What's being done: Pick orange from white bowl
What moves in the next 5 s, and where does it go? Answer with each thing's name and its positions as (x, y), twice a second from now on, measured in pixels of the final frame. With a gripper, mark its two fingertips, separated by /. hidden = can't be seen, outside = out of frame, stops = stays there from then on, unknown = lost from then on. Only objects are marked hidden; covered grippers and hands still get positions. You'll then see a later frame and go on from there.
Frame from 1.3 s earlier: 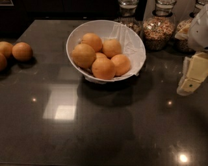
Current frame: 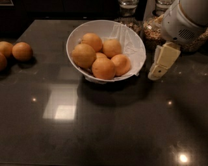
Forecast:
robot gripper: (153, 77)/(153, 25) (137, 73)/(137, 23) (132, 74)/(130, 27) (110, 71)/(111, 25) (93, 67)/(95, 21) (93, 67)/(95, 21) (91, 68)/(92, 25) (88, 68)/(88, 29) (87, 67)/(87, 31) (86, 66)/(86, 33) (85, 65)/(84, 36)

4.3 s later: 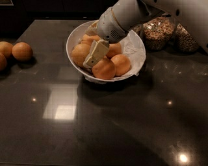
yellowish orange: (84, 56) (84, 56) (84, 56) (83, 56) (83, 55) (82, 54) (83, 54) (83, 54) (90, 46) (100, 36) (113, 31)
robot gripper: (87, 66)/(86, 32) (86, 65)/(84, 35) (84, 65)/(83, 38) (83, 66)/(80, 41) (81, 66)/(79, 43) (80, 66)/(79, 45) (80, 66)/(79, 46) (80, 66)/(79, 45) (87, 59)/(86, 38) (97, 50)/(97, 26) (109, 47)/(110, 22)

